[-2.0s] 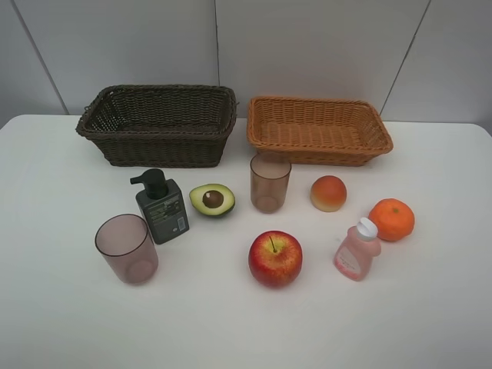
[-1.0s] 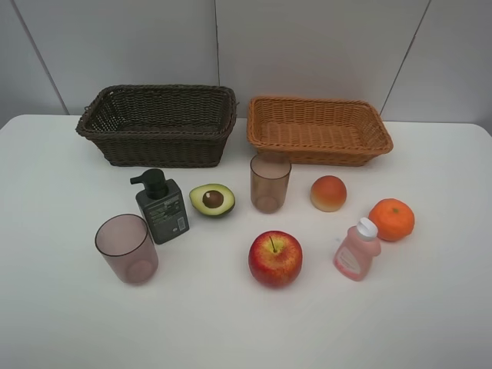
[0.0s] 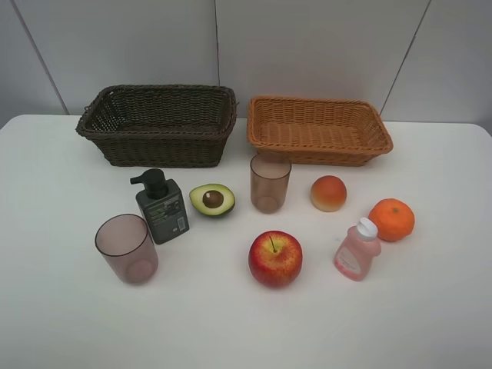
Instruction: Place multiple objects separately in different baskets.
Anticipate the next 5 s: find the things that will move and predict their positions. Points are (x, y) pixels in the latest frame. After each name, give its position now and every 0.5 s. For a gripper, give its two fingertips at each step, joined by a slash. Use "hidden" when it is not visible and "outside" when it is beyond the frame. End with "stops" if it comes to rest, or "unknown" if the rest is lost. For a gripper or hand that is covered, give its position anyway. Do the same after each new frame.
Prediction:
black gripper: outside outside outside (460, 137)/(490, 146) (415, 157)/(482, 167) (386, 181)/(445, 189) (372, 199)/(428, 207) (367, 212)/(421, 220) (368, 215)/(420, 222) (370, 218)/(418, 224) (371, 218)/(418, 224)

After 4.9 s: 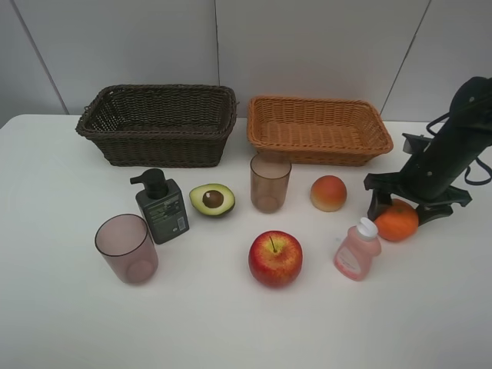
orange: (396, 221) (401, 214) (412, 175) (388, 121) (362, 89) (351, 111) (351, 112) (348, 120) (344, 123) stops
black gripper: (371, 219)/(417, 224) (375, 214)/(422, 219) (385, 175)/(436, 181) (364, 122)/(408, 125) (341, 89)/(380, 91) (333, 109)/(367, 111) (332, 110)/(367, 112) (329, 109)/(369, 112) (328, 107)/(369, 111) (330, 115)/(372, 116) (339, 142)/(379, 132)

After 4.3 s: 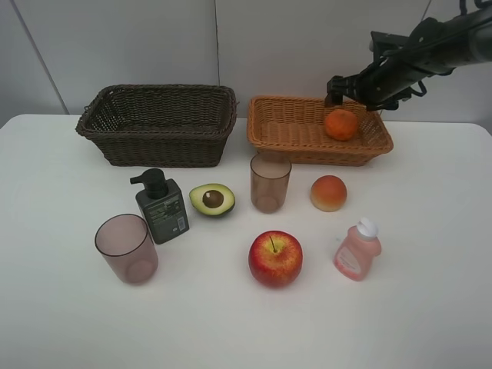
black gripper: (327, 106)/(369, 111) (336, 132)/(377, 126) (344, 158)/(384, 142) (353, 184)/(392, 157) (344, 228)/(382, 195) (340, 251)/(377, 217) (337, 262)/(374, 228) (336, 270)/(375, 235) (343, 266)/(369, 242) (349, 261)/(367, 245) (356, 255)/(371, 240)

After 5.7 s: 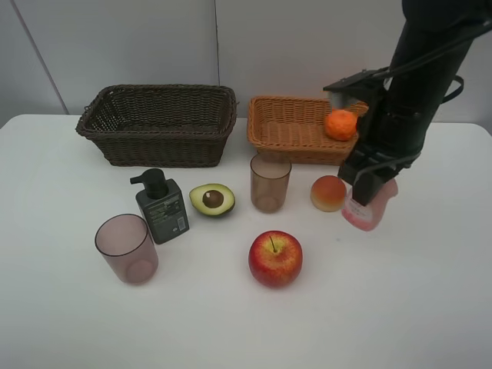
pink bottle with white cap: (371, 195) (322, 118) (272, 61) (236, 46) (215, 53) (207, 79) (205, 91) (205, 112) (198, 135) stops
black gripper: (361, 204)/(377, 191) (314, 123)/(329, 114) (265, 64)/(279, 58) (221, 55)/(234, 48) (194, 69)/(209, 59) (187, 95)/(201, 86) (185, 106)/(199, 98) (183, 108)/(198, 102) (183, 107)/(198, 112) (183, 103)/(197, 109) (181, 86)/(197, 91)

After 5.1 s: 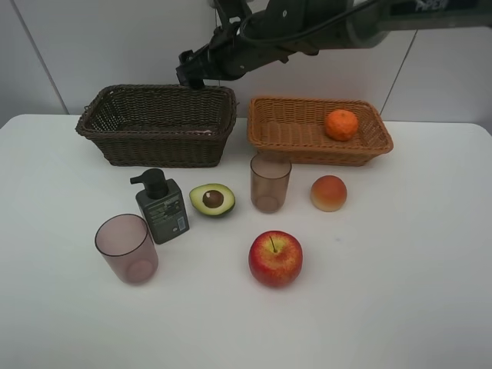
peach: (328, 193) (328, 193) (328, 193) (328, 193) (328, 193) (328, 193) (328, 193) (328, 193) (327, 195) (327, 195) (335, 184)
black gripper: (181, 83)/(197, 88) (232, 92)/(251, 83) (297, 115)/(317, 97) (305, 150)/(330, 131) (314, 184)/(343, 164) (314, 197)/(345, 176) (312, 203)/(344, 182) (310, 209)/(342, 187) (315, 205)/(340, 188) (315, 205)/(340, 188) (321, 194)/(347, 177)

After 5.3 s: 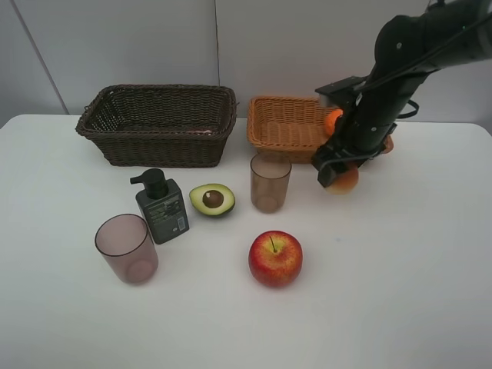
peach: (340, 176) (328, 148) (317, 121) (305, 93) (301, 111) (292, 124) (283, 128) stops
black gripper: (325, 187)/(351, 170) (314, 158)/(339, 145) (303, 129)/(327, 120) (293, 100)/(314, 96) (288, 102)/(317, 96) (285, 104)/(318, 97) (285, 106)/(320, 99) (294, 108)/(334, 98) (314, 108)/(363, 95) (296, 148)/(337, 137) (277, 184)/(309, 176)

